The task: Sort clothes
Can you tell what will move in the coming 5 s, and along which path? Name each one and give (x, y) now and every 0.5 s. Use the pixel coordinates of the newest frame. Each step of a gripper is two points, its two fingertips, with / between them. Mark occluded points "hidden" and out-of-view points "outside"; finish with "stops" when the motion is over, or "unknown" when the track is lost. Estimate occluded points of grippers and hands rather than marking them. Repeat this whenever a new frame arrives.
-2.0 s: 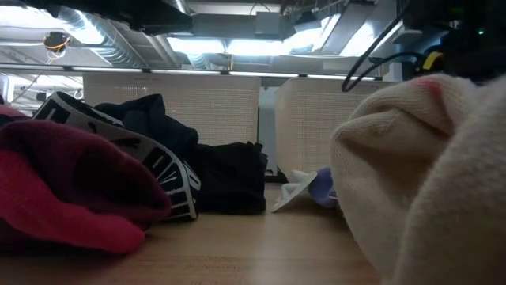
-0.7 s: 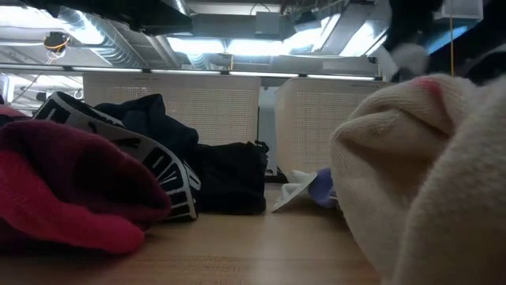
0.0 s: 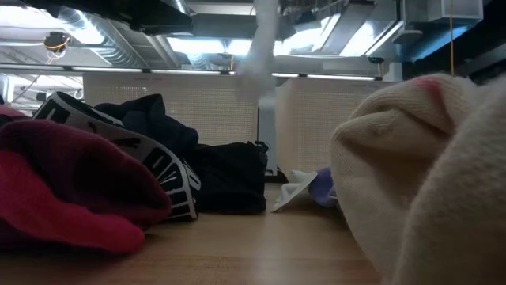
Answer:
white sock: (260, 46) (256, 32) (245, 41) (234, 50) (226, 69) (223, 83) (227, 74) hidden hidden hidden hidden
robot's right gripper: outside outside outside outside (228, 36)/(229, 36) (225, 52)/(233, 53) (234, 28)/(245, 29) (254, 68)/(262, 69) (273, 45)/(269, 60) (301, 130)/(293, 135) (306, 199)/(299, 193)

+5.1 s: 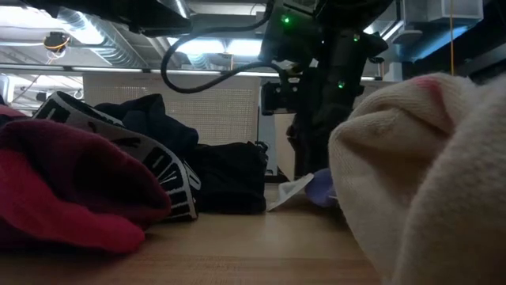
white sock: (303, 188) (300, 184) (288, 160) (274, 116) (249, 61) (237, 27) (237, 50) (231, 72) hidden hidden hidden
robot's right gripper: (305, 200)/(299, 195) (296, 184)/(295, 184) (281, 128)/(281, 128) (276, 59)/(276, 59) outside outside (243, 8)/(244, 8) (231, 38)/(236, 39) (233, 53)/(244, 54) (243, 35)/(252, 40) (238, 24)/(243, 35)

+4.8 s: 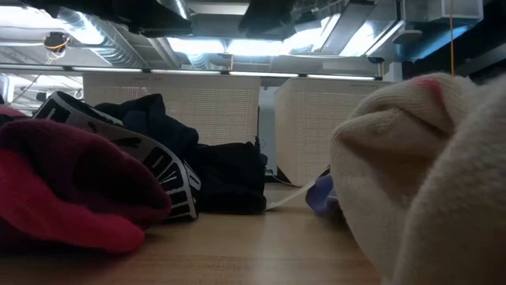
black garment: (221, 177) (221, 177) (221, 177) (229, 180) (238, 180) (246, 153) (255, 127) (237, 88) (229, 46) (251, 21) (258, 33)
navy Puma underwear: (125, 154) (125, 154) (125, 154) (131, 155) (140, 158) (141, 160) (142, 162) stops
robot's left gripper: (191, 31)/(190, 27) (191, 31)/(190, 27) (192, 30)/(190, 26) (192, 31)/(190, 27) (192, 31)/(190, 27) (192, 31)/(190, 28) (192, 31)/(190, 28) (192, 31)/(191, 27) (192, 26)/(191, 22) (187, 17)/(186, 12) (187, 18)/(186, 13)
robot's right gripper: (240, 26)/(247, 35) (241, 51)/(241, 61) (228, 136)/(230, 138) (232, 169)/(234, 167) (245, 166)/(245, 166) (253, 87)/(253, 87) (262, 24)/(262, 24) outside outside outside outside

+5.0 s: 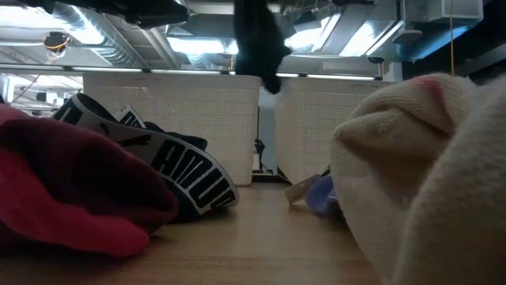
black garment: (258, 33) (245, 61) (233, 88) (230, 99) hidden hidden hidden hidden hidden hidden hidden
purple sock: (331, 194) (331, 194) (331, 194) (331, 194) (331, 194) (331, 194) (331, 194) (331, 194) (331, 194) (330, 194) (318, 191)
robot's right gripper: outside (229, 6)/(229, 6) (231, 52)/(232, 52) (228, 54)/(236, 55) (242, 40)/(249, 43) (281, 35)/(279, 47) (341, 121)/(334, 122) (345, 171)/(341, 168) (353, 192)/(348, 188) (338, 183)/(338, 182) (297, 121)/(297, 121)

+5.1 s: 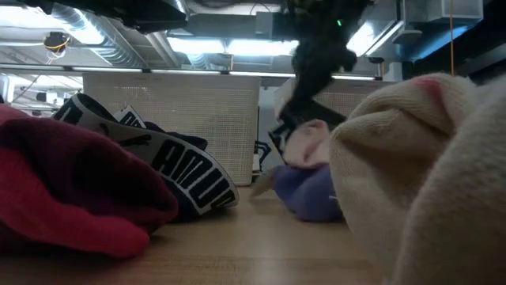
dark grey underwear: (324, 144) (302, 103) (291, 78) (277, 63) (266, 42) (251, 32) (227, 49) (213, 70) (221, 94) (225, 105) (225, 107)
purple sock: (315, 191) (292, 162) (289, 156) (280, 163) (274, 168) stops
pale pink sock: (316, 146) (277, 123) (253, 133) (236, 151) (225, 162) stops
robot's left gripper: (186, 24)/(185, 19) (186, 24)/(185, 19) (186, 24)/(185, 19) (186, 24)/(185, 19) (186, 24)/(185, 19) (186, 24)/(185, 19) (186, 24)/(185, 19) (182, 32)/(181, 29) (180, 35)/(179, 32) (178, 38)/(177, 37) (169, 33)/(168, 30)
robot's right gripper: (290, 109)/(290, 109) (267, 46)/(267, 46) (266, 2)/(266, 2) outside outside outside outside (208, 31)/(209, 31) (213, 57)/(217, 56) (216, 52)/(226, 53) (236, 3)/(244, 9)

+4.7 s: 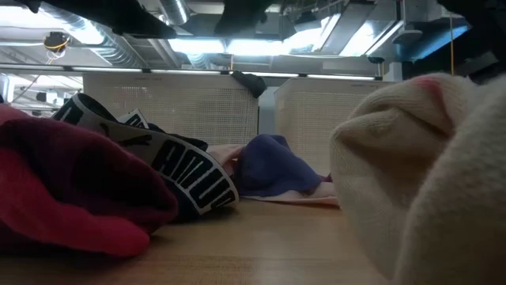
purple sock: (274, 168) (274, 168) (274, 168) (274, 168) (286, 168) (306, 172) (328, 180) (345, 186) (345, 186) (337, 182) (337, 180)
pale pink sock: (225, 162) (225, 162) (225, 162) (225, 162) (230, 165) (237, 169) (244, 173) (249, 177) stops
pale pink sock: (300, 193) (300, 193) (300, 193) (300, 193) (304, 198) (313, 203) (324, 205) (332, 207) (332, 207) (323, 207) (323, 207)
white sock: hidden hidden hidden hidden hidden hidden hidden hidden hidden (330, 155) (309, 108)
robot's right gripper: (218, 30)/(228, 32) outside/(259, 8) (304, 32)/(293, 45) (348, 121)/(346, 116) (350, 185)/(359, 181) (399, 167)/(393, 168) (350, 170)/(363, 166) (361, 197)/(368, 193) (363, 192)/(363, 192) (314, 123)/(314, 123) (279, 34)/(280, 35)

